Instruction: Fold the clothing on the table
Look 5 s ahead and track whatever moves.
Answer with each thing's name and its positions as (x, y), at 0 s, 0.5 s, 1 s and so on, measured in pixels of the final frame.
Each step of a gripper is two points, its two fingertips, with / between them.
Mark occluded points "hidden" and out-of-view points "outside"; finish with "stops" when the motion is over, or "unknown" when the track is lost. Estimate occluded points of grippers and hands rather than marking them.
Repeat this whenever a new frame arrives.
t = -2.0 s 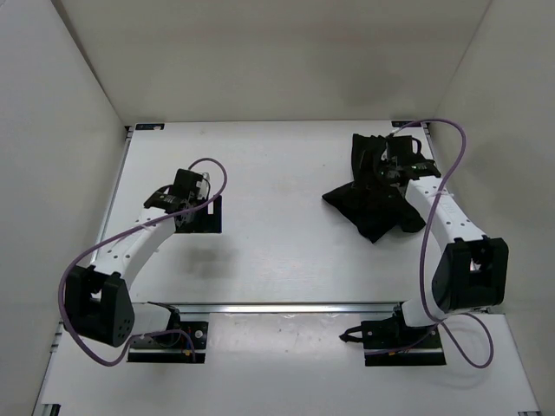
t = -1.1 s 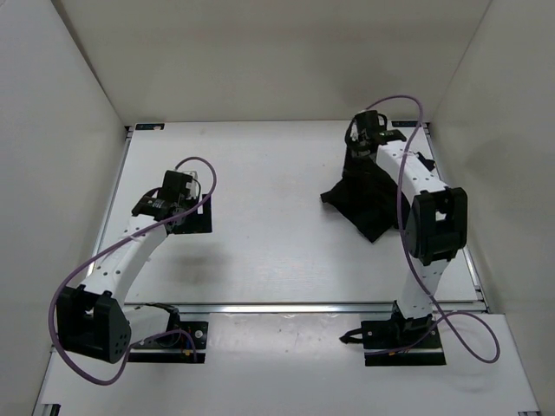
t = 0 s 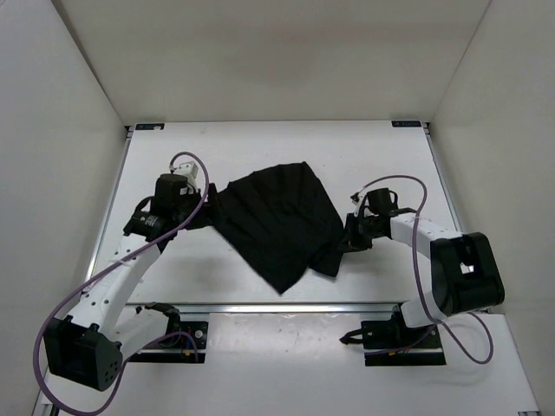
black pleated skirt: (279, 222) (275, 222) (271, 227) (276, 226) (280, 216) (295, 180) (292, 146) (284, 248) (283, 247) (282, 245) (291, 210)
robot's left gripper: (199, 216)/(228, 211) (222, 263)/(247, 254) (230, 268)/(249, 258) (233, 255)/(233, 255) (223, 247)/(223, 247) (241, 171)/(241, 171) (235, 138)/(235, 138) (213, 262)/(228, 260) (205, 263)/(232, 257) (208, 277)/(230, 271) (224, 233)/(243, 228)
robot's right gripper: (337, 249)/(337, 249) (327, 235)/(327, 235) (325, 249)/(325, 249) (340, 240)/(340, 240) (350, 229)/(350, 229) (362, 146)/(362, 146) (376, 144)/(376, 144) (343, 255)/(356, 259) (331, 272)/(342, 275) (333, 273)/(333, 273) (342, 217)/(342, 217)

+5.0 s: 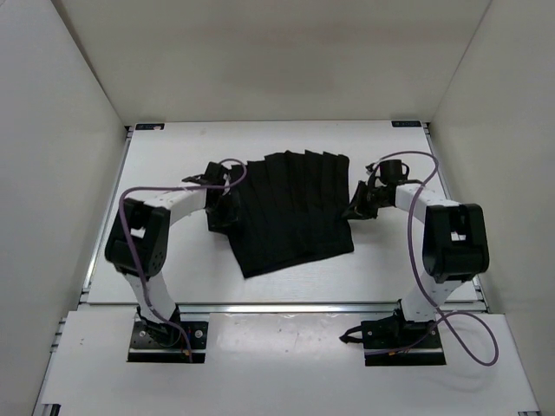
black pleated skirt: (291, 211) (292, 194) (291, 194) (290, 194) (294, 189) (300, 178) (311, 134) (290, 221) (289, 219) (290, 198) (288, 194)
robot's left gripper: (224, 233)/(243, 228) (223, 214)/(248, 209) (226, 245)/(248, 239) (237, 246)/(243, 243) (234, 246)/(235, 245) (234, 245)/(235, 245) (246, 113)/(247, 113) (223, 253)/(225, 253) (229, 218)/(230, 218) (220, 185)/(245, 178) (211, 185)/(235, 183)
robot's right gripper: (342, 217)/(342, 217) (341, 212)/(355, 218) (335, 238)/(348, 242) (340, 239)/(343, 240) (344, 233)/(344, 233) (348, 237)/(348, 237) (377, 106)/(377, 106) (349, 259)/(349, 259) (344, 225)/(344, 225) (339, 188)/(358, 196) (334, 206)/(356, 212)

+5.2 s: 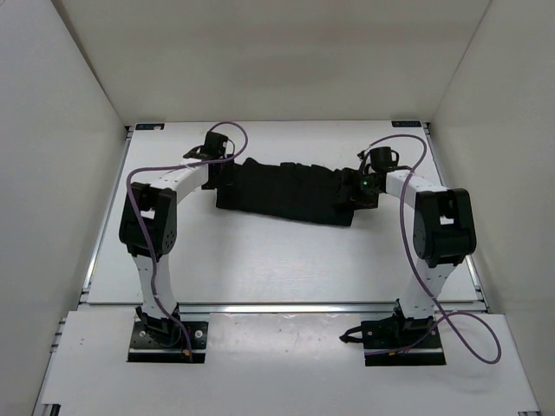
black pleated skirt: (287, 193) (287, 193) (306, 201) (311, 214) (316, 214) (314, 214) (306, 213) stops
robot's left gripper: (213, 188)/(231, 187) (225, 197)/(228, 197) (246, 218)/(248, 218) (264, 231)/(267, 230) (283, 233)/(286, 232) (270, 230)/(281, 226) (253, 203)/(265, 199) (303, 208)/(303, 208) (289, 232)/(290, 232) (251, 168)/(276, 165) (201, 221)/(231, 219)
robot's right gripper: (335, 203)/(353, 207) (350, 205)/(350, 205) (360, 194)/(360, 194) (322, 199)/(322, 199) (286, 200)/(286, 200) (280, 214)/(297, 215) (322, 189)/(322, 189) (326, 229)/(326, 229) (329, 217)/(330, 218) (342, 171)/(360, 172) (357, 222)/(370, 224)

